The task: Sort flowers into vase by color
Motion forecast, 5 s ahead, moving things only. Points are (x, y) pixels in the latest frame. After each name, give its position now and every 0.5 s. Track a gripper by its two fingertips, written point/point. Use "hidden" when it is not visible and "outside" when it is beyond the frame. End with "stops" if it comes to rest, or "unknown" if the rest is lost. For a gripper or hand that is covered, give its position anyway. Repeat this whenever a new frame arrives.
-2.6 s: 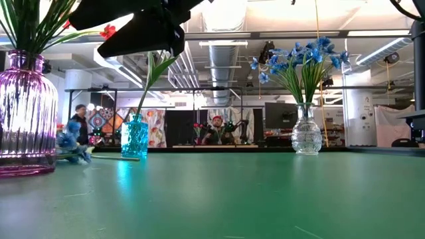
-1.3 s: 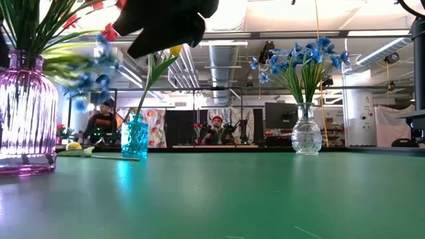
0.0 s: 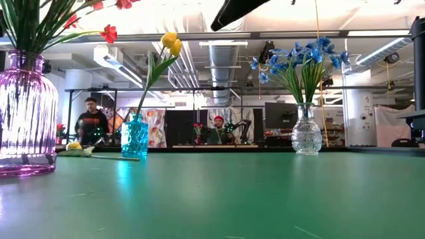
blue flower bunch: hidden hidden hidden hidden hidden hidden hidden hidden (276, 7) (288, 10) (302, 14)
robot's right gripper: (221, 20)/(213, 28) outside outside outside outside outside outside outside outside (289, 13)/(289, 13) (320, 12)/(320, 12)

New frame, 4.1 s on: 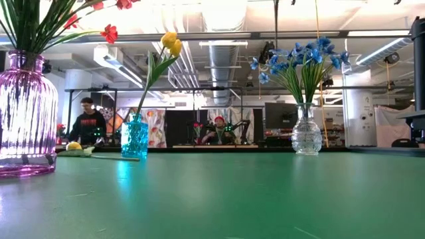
blue flower bunch: (276, 7) (290, 11) (305, 15) (319, 19) (315, 21) (312, 24) (309, 30) (307, 37) (305, 44) (305, 47) (305, 52)
robot's right gripper: outside (295, 15)/(295, 16) (321, 12)/(322, 12) (312, 27)/(313, 27) (313, 23)/(313, 23) (302, 25)/(303, 25) (305, 40)/(306, 40) (301, 44)/(301, 44) (299, 51)/(300, 51) (296, 53)/(301, 53) (291, 50)/(303, 51)

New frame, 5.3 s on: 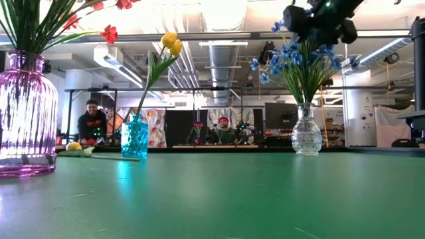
robot's left gripper: outside outside outside outside outside outside outside (112, 13)/(115, 9) (105, 24)/(107, 20) (104, 27)/(103, 20) (98, 26)/(95, 17)
robot's right gripper: (290, 50)/(304, 53) (297, 46)/(316, 52) (303, 23)/(321, 32) (292, 21)/(307, 28) (299, 9)/(315, 17) (299, 0)/(314, 9) outside/(308, 2) outside outside outside outside

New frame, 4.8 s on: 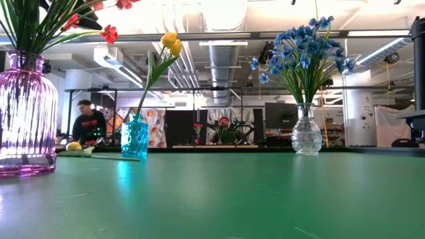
single yellow tulip: (90, 153) (90, 153) (90, 153) (90, 153) (90, 153) (90, 153) (90, 153) (90, 153) (95, 154) (123, 155) (151, 156)
robot's right gripper: outside outside outside/(186, 11) (168, 45)/(177, 53) (159, 75)/(171, 79) (130, 117)/(150, 116) (118, 142)/(141, 144) (117, 156)/(133, 158) (133, 163)/(133, 163) (209, 136)/(209, 136) (274, 141)/(274, 140)

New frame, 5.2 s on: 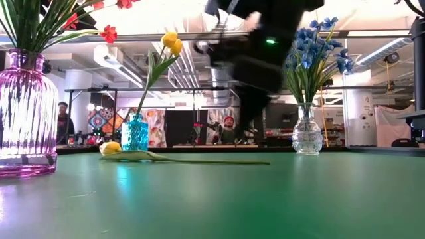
single yellow tulip: (163, 157) (163, 157) (153, 157) (166, 126) (185, 73) (203, 17) (196, 3) (193, 2) (194, 2) (194, 2) (184, 5)
robot's left gripper: (97, 31)/(95, 24) (97, 31)/(95, 23) (98, 30)/(96, 22) (101, 23)/(99, 13) (108, 1)/outside outside outside outside outside outside outside
robot's right gripper: (243, 135)/(246, 132) (167, 158)/(179, 153) (141, 167)/(149, 166) (158, 127)/(158, 127) (183, 54)/(184, 54) outside outside outside outside outside outside

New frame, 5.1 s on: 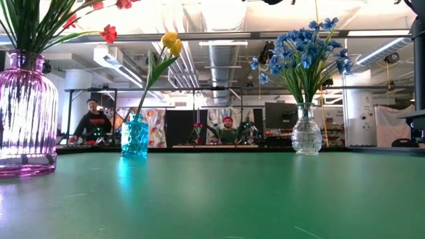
single yellow tulip: (181, 5) (162, 15) (142, 23) (122, 32) (131, 46) (139, 54) (137, 50) (139, 54) (137, 61) (140, 71) (147, 81)
robot's left gripper: outside outside outside outside (131, 24)/(131, 23) (139, 37)/(139, 37) (137, 27)/(137, 27) (140, 35)/(140, 35) (138, 41)/(139, 39) (132, 45)/(138, 38) (117, 38)/(125, 28)

